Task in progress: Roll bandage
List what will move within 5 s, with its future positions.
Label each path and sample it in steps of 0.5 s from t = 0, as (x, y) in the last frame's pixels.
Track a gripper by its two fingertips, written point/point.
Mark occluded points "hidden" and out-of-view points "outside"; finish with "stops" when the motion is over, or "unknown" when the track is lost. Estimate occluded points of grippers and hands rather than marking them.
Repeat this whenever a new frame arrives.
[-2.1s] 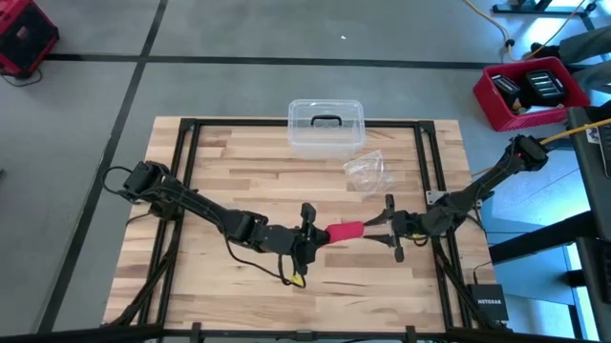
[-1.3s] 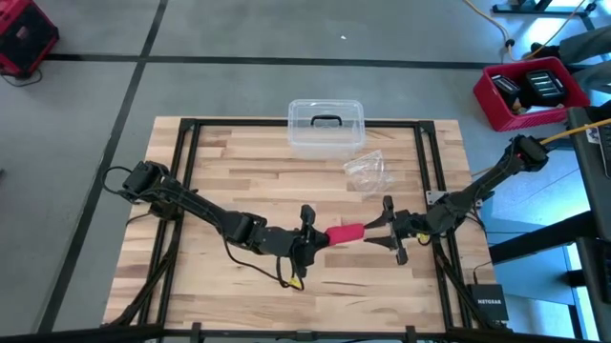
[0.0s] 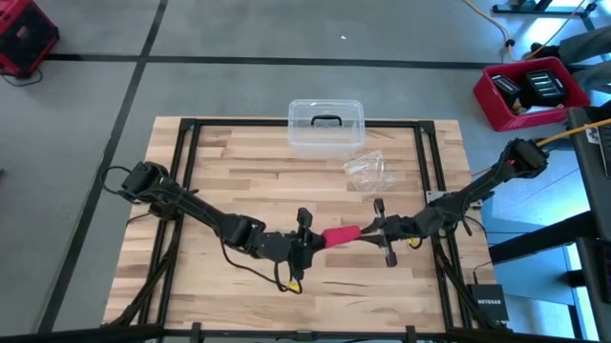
pink bandage: (340, 235) (342, 231) (337, 233) (332, 236) (327, 238) (328, 233) (328, 229) (328, 226) stops
robot's left gripper: (332, 239)/(332, 240) (318, 243)/(318, 244) (315, 237)/(315, 238) (315, 231)/(315, 233) (315, 230)/(315, 231) (314, 221)/(314, 223) (327, 221)/(326, 222) stops
robot's right gripper: (353, 237)/(353, 235) (356, 235)/(356, 234) (352, 240)/(352, 239) (341, 257)/(341, 256) (335, 234)/(335, 233) (337, 225)/(337, 224) (337, 223)/(338, 221) (338, 228)/(339, 222) (347, 227)/(348, 219) (337, 217)/(339, 208) (335, 223)/(336, 214)

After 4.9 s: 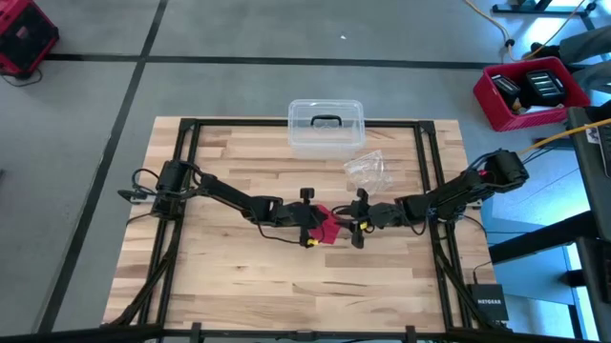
robot's left gripper: (328, 217)/(327, 218) (317, 234)/(317, 235) (314, 231)/(314, 232) (313, 232)/(313, 233) (310, 232)/(310, 233) (308, 231)/(308, 232) stops

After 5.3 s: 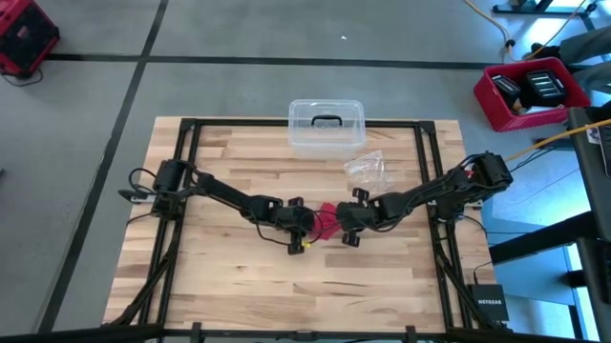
pink bandage: (325, 221) (327, 223) (328, 223) (329, 223) (330, 225) (327, 235) (325, 245) (317, 244) (316, 247) (316, 252) (316, 255)
robot's left gripper: (308, 233)/(308, 234) (316, 236)/(316, 237) (312, 231)/(312, 232) (310, 225)/(310, 226) (314, 240)/(314, 241) (313, 247)/(312, 248) (314, 238)/(314, 239) (304, 239)/(304, 240) (304, 237)/(304, 238) (309, 254)/(308, 255) (314, 241)/(314, 242)
robot's right gripper: (341, 219)/(343, 215) (339, 223)/(341, 211) (337, 225)/(339, 212) (338, 240)/(339, 227) (340, 239)/(340, 225) (341, 232)/(341, 219) (340, 234)/(341, 220) (346, 249)/(345, 235) (342, 245)/(342, 232) (335, 246)/(335, 231) (327, 235)/(326, 221)

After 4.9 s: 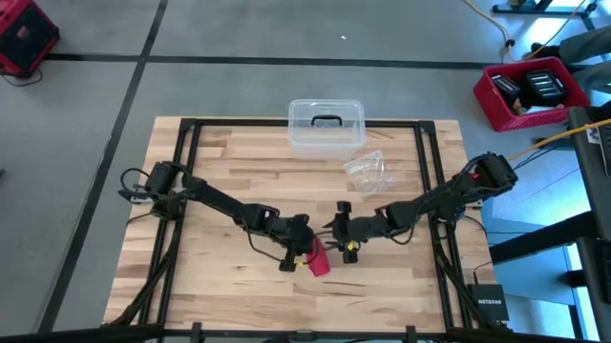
pink bandage: (316, 255) (315, 252) (313, 249) (319, 252) (322, 242) (322, 244) (322, 246) (320, 248) (316, 248) (313, 249) (311, 249)
robot's left gripper: (312, 251)/(311, 253) (313, 233)/(313, 235) (309, 245)/(309, 246) (312, 249)/(312, 250) (312, 249)/(312, 250) (312, 258)/(312, 259) (314, 263)/(314, 264) stops
robot's right gripper: (325, 241)/(324, 227) (332, 241)/(330, 227) (322, 245)/(322, 232) (327, 257)/(325, 244) (353, 268)/(350, 254) (348, 244)/(348, 230) (347, 237)/(348, 224) (338, 236)/(337, 223) (329, 241)/(326, 229) (323, 238)/(320, 229) (321, 236)/(321, 235)

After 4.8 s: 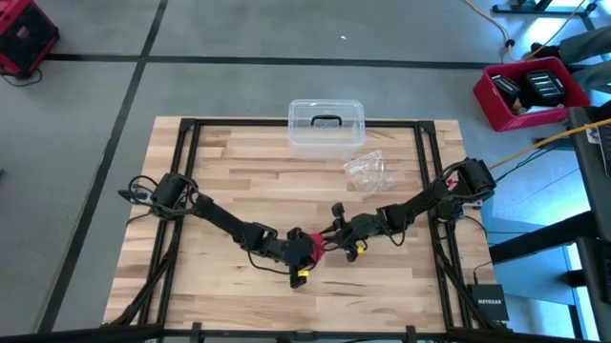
robot's right gripper: (322, 239)/(320, 234) (321, 236)/(321, 236) (321, 234)/(321, 234) (322, 234)/(322, 234) (321, 236)/(321, 236) (320, 237)/(320, 236) (320, 239)/(320, 237) (322, 243)/(320, 234) (322, 238)/(321, 229) (317, 245)/(314, 236) (306, 253)/(303, 245)

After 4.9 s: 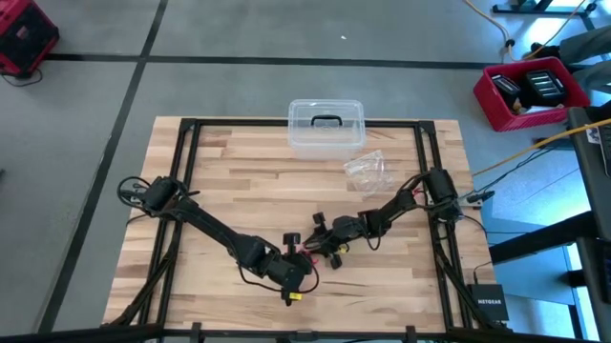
pink bandage: (304, 257) (304, 261) (317, 270) (320, 260) (323, 250) (319, 243) (320, 247) (325, 250) (324, 244) stops
robot's left gripper: (308, 266)/(308, 267) (308, 267)/(308, 267) (315, 261)/(315, 261) (315, 248)/(315, 248) (324, 234)/(324, 234) (324, 233)/(324, 233) (324, 235)/(324, 235) (325, 238)/(325, 239) (320, 228)/(320, 228) stops
robot's right gripper: (307, 253)/(303, 244) (308, 251)/(308, 251) (324, 246)/(324, 246) (340, 239)/(340, 237) (353, 256)/(350, 246) (352, 237)/(352, 227) (347, 227)/(347, 218) (340, 236)/(338, 227) (344, 248)/(341, 239) (342, 247)/(340, 238) (338, 250)/(336, 240)

